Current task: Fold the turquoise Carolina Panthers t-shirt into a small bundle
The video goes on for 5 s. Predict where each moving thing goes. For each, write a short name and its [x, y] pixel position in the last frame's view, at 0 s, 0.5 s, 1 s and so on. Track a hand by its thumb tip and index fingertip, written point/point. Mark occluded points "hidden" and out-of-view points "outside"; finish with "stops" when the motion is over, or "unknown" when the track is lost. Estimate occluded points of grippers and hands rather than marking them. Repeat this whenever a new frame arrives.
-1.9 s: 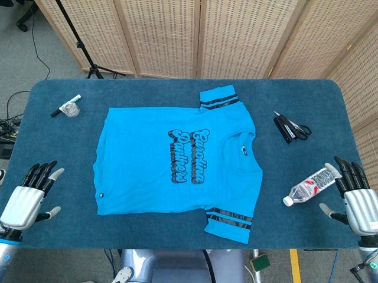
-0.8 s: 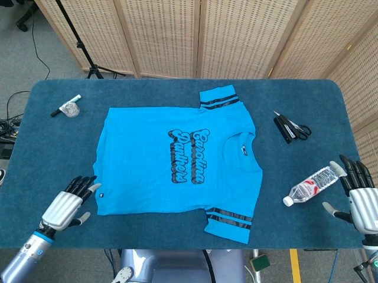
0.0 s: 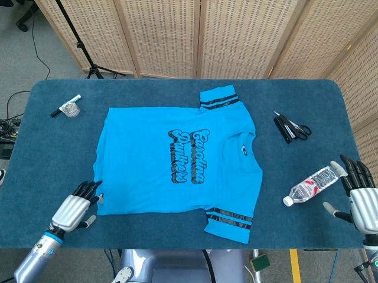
left robot hand: [95, 216]/[102, 203] [99, 216]/[106, 204] [102, 216]/[108, 204] [103, 215]/[108, 205] [102, 210]/[106, 202] [104, 204]/[107, 200] [107, 199]/[110, 195] [109, 195]/[112, 192] [111, 193]/[114, 190] stops
right robot hand: [324, 203]/[331, 162] [324, 203]/[333, 162] [324, 203]/[333, 162] [324, 203]/[333, 162] [324, 203]/[332, 162] [323, 205]/[328, 164] [311, 215]/[303, 180] [289, 231]/[269, 209] [272, 238]/[250, 220] [266, 240]/[245, 224] [264, 241]/[245, 227]

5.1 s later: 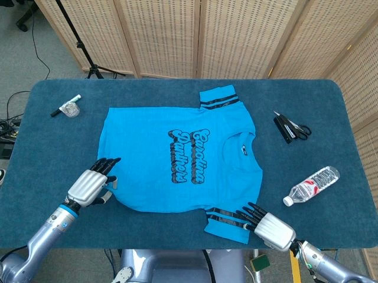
right robot hand: [264, 241]/[245, 228] [260, 242]/[242, 229] [257, 241]/[239, 230] [252, 240]/[236, 229] [248, 238]/[232, 229] [242, 237]/[229, 228] [237, 234]/[228, 229] [234, 232]/[227, 229] [232, 230]/[227, 228] [234, 229]/[229, 226] [237, 224]/[232, 223]

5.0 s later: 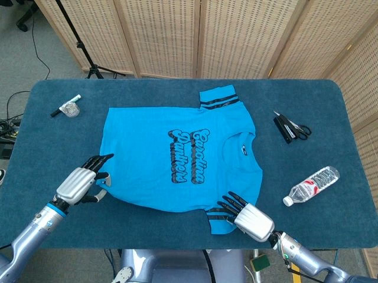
turquoise Carolina Panthers t-shirt: [185, 159] [184, 159] [183, 169] [183, 177] [184, 183] [184, 189] [184, 197] [184, 202] [184, 203] [185, 200] [185, 193]
left robot hand: [106, 190]/[109, 186] [100, 194]/[103, 189] [93, 209]/[97, 204] [92, 217]/[96, 213] [91, 225]/[96, 221] [89, 234]/[94, 230] [88, 243]/[92, 239] [88, 249]/[93, 245] [89, 249]/[93, 245] [92, 238]/[96, 234] [96, 220]/[99, 216]
right robot hand: [237, 224]/[232, 223] [243, 222]/[238, 221] [246, 242]/[240, 241] [249, 254]/[244, 251] [253, 262]/[247, 260] [258, 271]/[253, 268] [263, 278]/[257, 275] [266, 282]/[261, 280] [267, 281]/[262, 279] [268, 267]/[262, 265] [266, 239]/[260, 240]

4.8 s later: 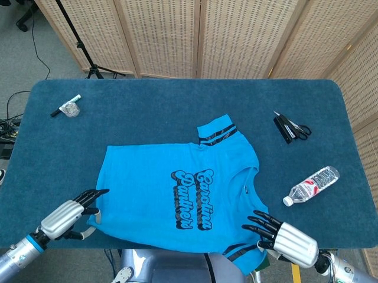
turquoise Carolina Panthers t-shirt: [185, 197] [185, 188] [184, 176] [183, 172] [182, 169] [182, 168] [182, 168] [182, 165] stops
left robot hand: [94, 228]/[98, 223] [97, 209]/[100, 205] [102, 186]/[105, 180] [101, 170]/[104, 164] [102, 160]/[104, 155] [107, 153]/[108, 148] [109, 150]/[111, 146] [110, 148]/[112, 144] [112, 148]/[113, 126] [110, 146]/[110, 114] [107, 145]/[106, 113]
right robot hand: [268, 250]/[262, 251] [263, 222]/[258, 223] [252, 188]/[246, 192] [239, 163]/[232, 166] [231, 144]/[225, 145] [226, 132]/[221, 133] [226, 125]/[220, 125] [227, 119]/[221, 120] [228, 117]/[222, 118] [230, 111]/[224, 111] [226, 119]/[226, 92]

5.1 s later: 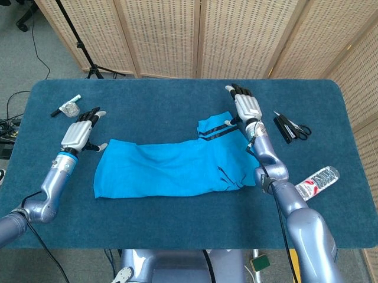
left robot hand: [107, 144]/[106, 113] [106, 151]/[109, 119] [88, 177]/[94, 144] [83, 193]/[92, 162] [88, 203]/[99, 173] [99, 202]/[109, 173] [101, 199]/[110, 169] [101, 196]/[111, 165] [101, 194]/[112, 163] [101, 194]/[110, 173] [100, 195]/[105, 185]
right robot hand: [225, 122]/[226, 87] [231, 120]/[232, 83] [266, 145]/[267, 105] [297, 170]/[304, 128] [312, 185]/[323, 143] [315, 185]/[327, 143] stops

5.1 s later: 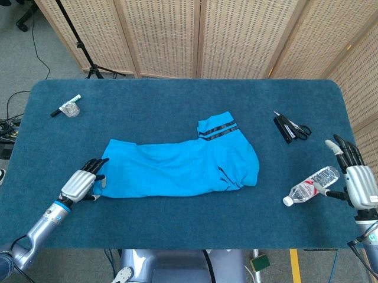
turquoise Carolina Panthers t-shirt: [181, 163] [181, 163] [178, 163] [161, 167] [142, 168] [116, 170] [97, 171] [108, 171] [121, 171] [127, 172] [132, 173]
left robot hand: [100, 195]/[103, 187] [99, 194]/[102, 187] [88, 192]/[91, 186] [65, 191]/[67, 184] [41, 185]/[43, 178] [13, 176]/[15, 167] outside [29, 160]/[32, 152] [84, 169]/[90, 162] [117, 188]/[123, 184] [138, 202]/[144, 199]

